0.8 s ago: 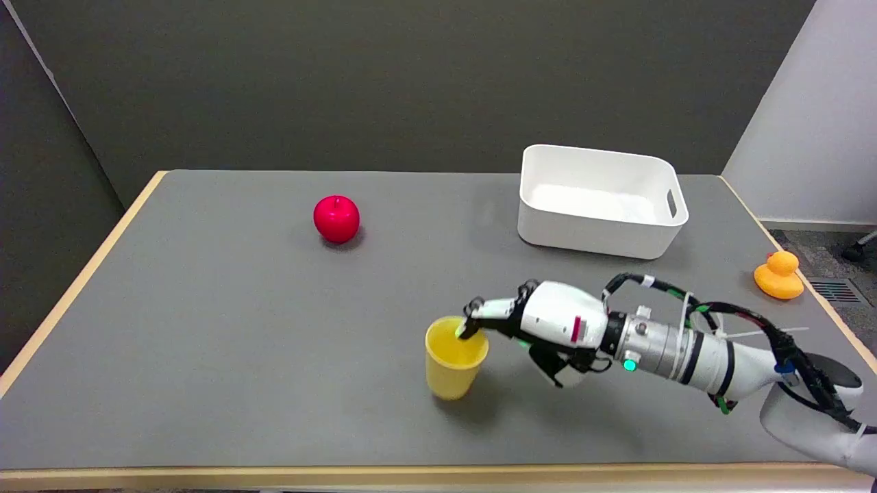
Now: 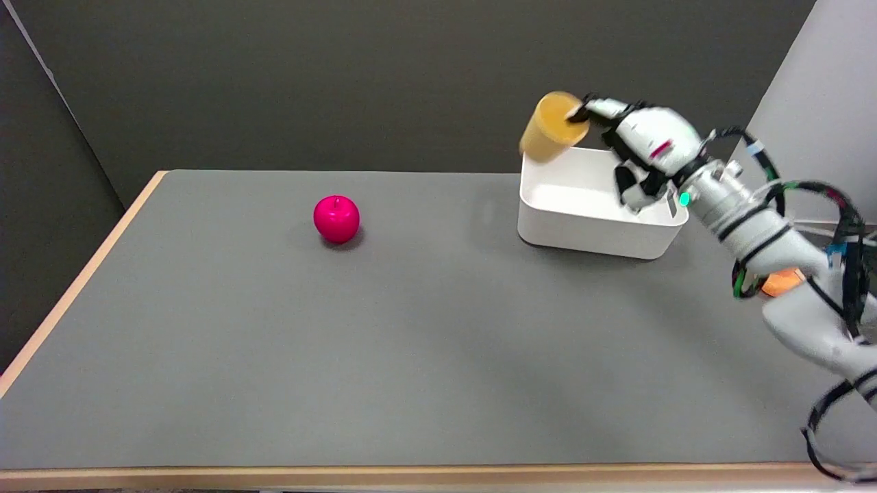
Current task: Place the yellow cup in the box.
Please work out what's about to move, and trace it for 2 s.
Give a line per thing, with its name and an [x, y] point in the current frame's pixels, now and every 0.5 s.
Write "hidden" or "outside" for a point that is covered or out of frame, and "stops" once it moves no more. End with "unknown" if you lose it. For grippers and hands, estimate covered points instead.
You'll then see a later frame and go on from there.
yellow cup: [552, 127] [582, 135] [612, 142] [620, 184] [637, 202]
robot's hand: [601, 139] [633, 113] [652, 134] [659, 164] [652, 179]

